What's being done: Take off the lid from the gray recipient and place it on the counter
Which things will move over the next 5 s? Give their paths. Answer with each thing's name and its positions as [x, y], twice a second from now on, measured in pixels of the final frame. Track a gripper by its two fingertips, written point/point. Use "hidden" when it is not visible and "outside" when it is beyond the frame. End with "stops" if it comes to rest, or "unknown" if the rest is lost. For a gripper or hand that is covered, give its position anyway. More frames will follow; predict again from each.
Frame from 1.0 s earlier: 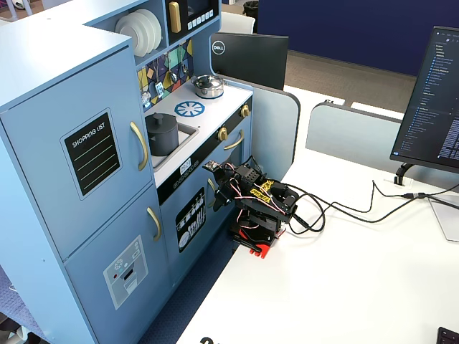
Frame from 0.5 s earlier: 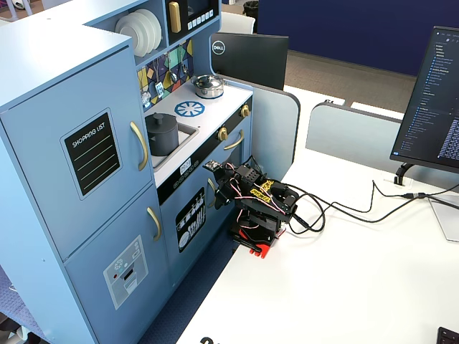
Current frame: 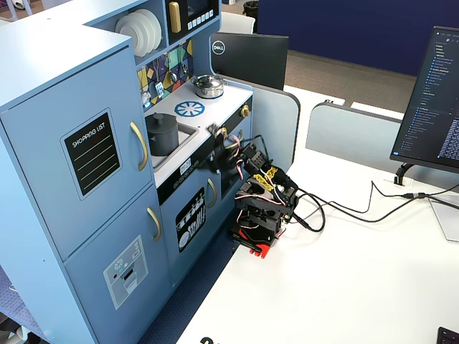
gray pot lid: [161, 122] [161, 122] [161, 122] [161, 122] [160, 120] [158, 114] [168, 104] [190, 98] [199, 106] [200, 115] [201, 118]
black robot gripper: [198, 169]/[199, 165] [177, 129]/[187, 123] [162, 126]/[173, 118] [153, 124]/[162, 116] [150, 122]/[157, 115] [149, 113]/[156, 108] [162, 101]/[168, 97] [187, 94]/[192, 92] [195, 103]/[200, 101] [195, 112]/[201, 110] [191, 115]/[202, 112]

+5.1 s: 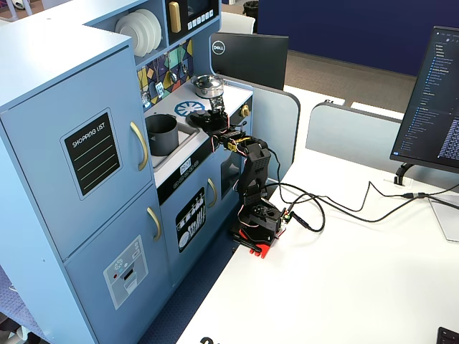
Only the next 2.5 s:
black robot gripper: [190, 115]/[203, 111] [189, 104]/[207, 100] [209, 157]/[212, 150] [209, 205]/[209, 201] [214, 213]/[212, 209] [213, 215]/[212, 211]

